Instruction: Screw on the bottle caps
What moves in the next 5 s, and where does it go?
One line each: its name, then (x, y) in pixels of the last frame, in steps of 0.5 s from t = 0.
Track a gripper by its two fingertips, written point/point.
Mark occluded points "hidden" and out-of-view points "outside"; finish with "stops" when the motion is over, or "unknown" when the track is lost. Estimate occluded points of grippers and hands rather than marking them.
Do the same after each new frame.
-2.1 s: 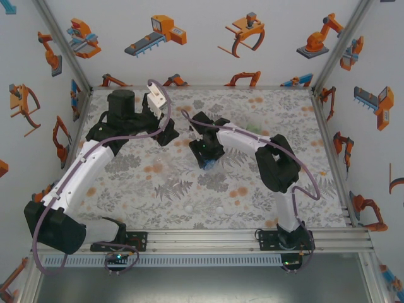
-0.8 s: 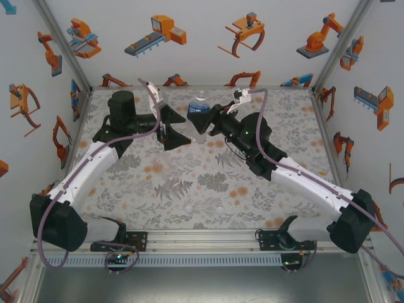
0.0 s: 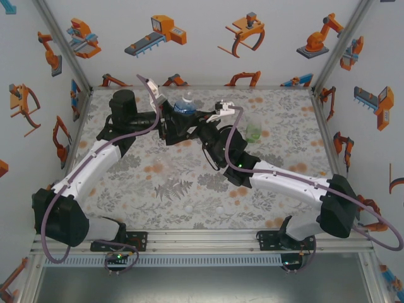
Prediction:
clear bottle with blue label: (184, 116) (184, 115) (183, 119) (184, 121) (187, 122) (188, 125) (187, 123) (186, 121) (183, 118) (176, 111) (172, 107)
robot's left gripper: (188, 113)/(191, 126) (188, 115)/(191, 126) (188, 119)/(190, 129) (193, 128)/(190, 139) (193, 126)/(190, 140) (193, 122)/(191, 135) (193, 124)/(192, 135) (191, 123)/(191, 134) (185, 118)/(188, 129) (173, 108)/(180, 118) (170, 107)/(178, 116)
robot's right gripper: (183, 104)/(196, 103) (183, 103)/(196, 102) (191, 103)/(210, 98) (185, 112)/(193, 101) (184, 113)/(189, 104) (187, 114)/(195, 107) (189, 112)/(197, 105) (194, 116)/(207, 105) (215, 127)/(229, 125) (217, 178)/(227, 177) (213, 200)/(222, 199)

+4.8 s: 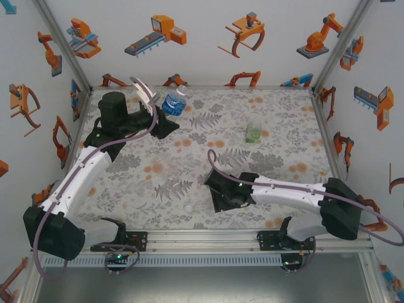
robot's right gripper: (214, 199)/(224, 197) (214, 201)/(223, 200) (214, 197)/(221, 195) (219, 172)/(226, 171) (217, 174)/(226, 173) (215, 172)/(224, 171) (215, 173)/(224, 172) (216, 174)/(224, 173) (216, 174)/(220, 174) (218, 173)/(224, 175) (227, 170)/(236, 172)

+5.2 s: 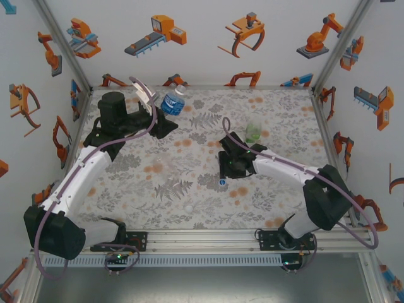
clear bottle with blue label: (170, 107) (170, 107) (173, 112) (175, 117) (179, 128) (186, 148) (187, 153) (187, 156) (186, 154) (185, 151) (185, 150)
white and blue bottle cap: (222, 182) (223, 182) hidden hidden hidden (218, 145) (212, 150) (208, 153) (205, 150) (202, 145) (203, 144)
robot's left gripper: (169, 107)/(177, 116) (169, 107)/(177, 116) (169, 107)/(177, 116) (173, 112)/(180, 121) (182, 123)/(185, 136) (188, 142)/(188, 158) (190, 148)/(189, 163) (190, 150)/(188, 166) (189, 150)/(188, 166) (186, 147)/(186, 162) (188, 143)/(188, 159)
robot's right gripper: (221, 167)/(232, 167) (218, 173)/(226, 172) (218, 173)/(225, 172) (216, 161)/(223, 160) (217, 141)/(223, 136) (215, 145)/(217, 135) (209, 151)/(210, 141) (207, 154)/(207, 144) (203, 145)/(205, 136) (205, 131)/(210, 134) (205, 124)/(215, 130)

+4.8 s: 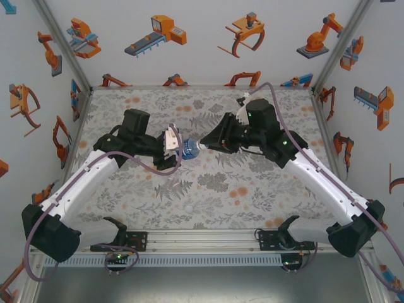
robot's left gripper: (186, 146)/(186, 160) (189, 143)/(189, 158) (189, 146)/(189, 161) (190, 148)/(189, 164) (190, 149)/(189, 165) (190, 150)/(189, 165) (186, 150)/(186, 165) (186, 152)/(186, 166) (190, 149)/(189, 164) stops
robot's right gripper: (206, 130)/(211, 134) (207, 124)/(218, 122) (208, 151)/(209, 135) (203, 154)/(203, 139) (202, 151)/(202, 140) (200, 144)/(202, 137) (200, 135)/(205, 137) (200, 137)/(207, 140) (204, 131)/(215, 129) (207, 153)/(208, 135) (203, 154)/(203, 140)

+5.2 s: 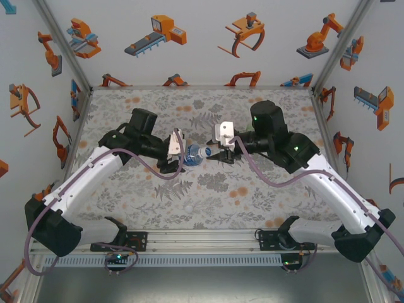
white and blue bottle cap: (206, 152) (204, 152) (200, 153) (198, 154) (203, 154) (203, 155) (203, 155) (204, 155) (204, 156) (202, 157) (199, 159)
robot's left gripper: (192, 152)/(190, 167) (192, 153)/(190, 168) (187, 155)/(186, 169) (185, 155)/(185, 169) (191, 153)/(189, 168) (191, 154)/(190, 169) (192, 155)/(190, 170) (192, 156)/(190, 170) (192, 156)/(190, 170) (191, 156)/(190, 170) (186, 159)/(184, 173)
robot's right gripper: (203, 155)/(202, 142) (201, 153)/(201, 144) (198, 140)/(202, 140) (197, 139)/(205, 143) (204, 139)/(213, 131) (202, 162)/(202, 147) (200, 160)/(200, 147) (199, 161)/(199, 149) (200, 158)/(201, 146) (199, 154)/(200, 146) (198, 145)/(203, 147)

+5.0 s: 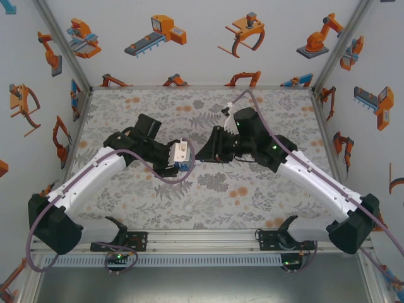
robot's right gripper: (198, 145)/(203, 147) (199, 135)/(210, 139) (201, 149)/(206, 135) (199, 160)/(199, 147) (198, 158)/(198, 149) (197, 145)/(202, 142) (200, 143)/(206, 146) (203, 141)/(210, 131) (200, 160)/(200, 145) (199, 161)/(199, 149) (198, 157)/(198, 148)

